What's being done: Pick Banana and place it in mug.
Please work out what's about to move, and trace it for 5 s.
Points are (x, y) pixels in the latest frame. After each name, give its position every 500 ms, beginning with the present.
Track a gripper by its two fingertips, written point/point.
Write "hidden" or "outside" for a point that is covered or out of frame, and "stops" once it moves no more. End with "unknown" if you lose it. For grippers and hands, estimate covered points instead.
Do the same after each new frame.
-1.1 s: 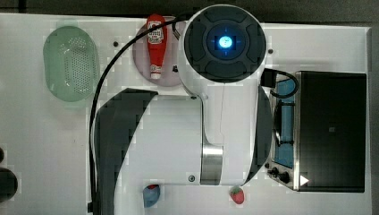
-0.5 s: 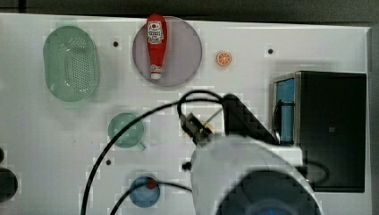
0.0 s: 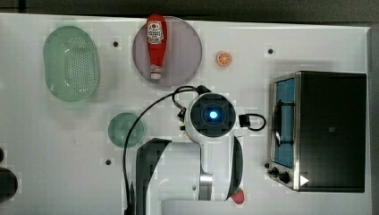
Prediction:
peeled yellow banana: (198, 130) hidden hidden hidden hidden hidden (132, 123) hidden hidden (127, 128) hidden
gripper: (213, 142)/(189, 122) (214, 123)/(189, 111) (207, 130)/(184, 121) (203, 132)/(188, 127) (203, 129)/(193, 125) (202, 116)/(188, 111) (132, 133)/(117, 127) (95, 150)/(84, 144) (120, 145)/(107, 135) (126, 147)/(104, 129) (141, 136)/(118, 110)

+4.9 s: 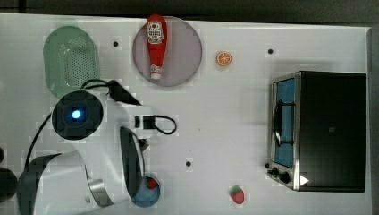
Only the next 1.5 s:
gripper: (138, 139)/(115, 116) (180, 139)/(155, 107) (224, 151)/(200, 114) (222, 155)/(198, 119)

